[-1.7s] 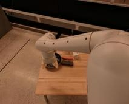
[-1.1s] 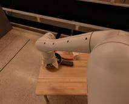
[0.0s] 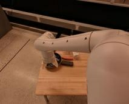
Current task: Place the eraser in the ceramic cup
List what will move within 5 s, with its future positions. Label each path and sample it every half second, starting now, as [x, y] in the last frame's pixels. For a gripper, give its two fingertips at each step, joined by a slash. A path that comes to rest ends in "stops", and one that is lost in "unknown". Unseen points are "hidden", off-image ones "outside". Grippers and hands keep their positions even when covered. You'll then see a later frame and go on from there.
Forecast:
robot's right gripper: [44, 69]/[57, 66] [45, 73]/[56, 65] [45, 74]/[51, 63] [43, 73]/[48, 62] [43, 73]/[48, 61] [42, 65]/[42, 54] [38, 62]/[35, 51] [43, 64]/[42, 52] [46, 65]/[45, 53] [55, 68]/[56, 58] [57, 67]/[60, 58]

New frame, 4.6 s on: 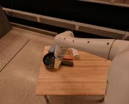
dark rectangular eraser: [67, 63] [67, 63] [67, 63] [67, 63] [67, 63] [67, 63] [69, 64] stops
robot's right gripper: [56, 68]/[57, 58] [57, 67]/[60, 58] [60, 69]/[63, 60] [61, 69]/[64, 59] [67, 67]/[69, 59] [66, 69]/[68, 62] [65, 68]/[68, 61] [65, 68]/[67, 60] [65, 68]/[67, 61] [64, 67]/[66, 62] [64, 64]/[65, 63]

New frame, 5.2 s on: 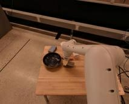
dark rectangular eraser: [69, 64] [67, 57] [66, 50] [64, 44] [67, 36] [73, 37] [71, 36] [69, 37] [67, 37] [65, 37] [66, 39]
robot's right gripper: [64, 61]/[64, 61] [63, 52]/[63, 51] [63, 45]/[64, 45] [62, 43]/[62, 42] [68, 34]/[68, 33] [73, 34]/[74, 34] [71, 34]/[71, 34] [68, 36]/[68, 36] [64, 37]/[64, 36] [63, 37]/[67, 33] [63, 40]/[69, 32]

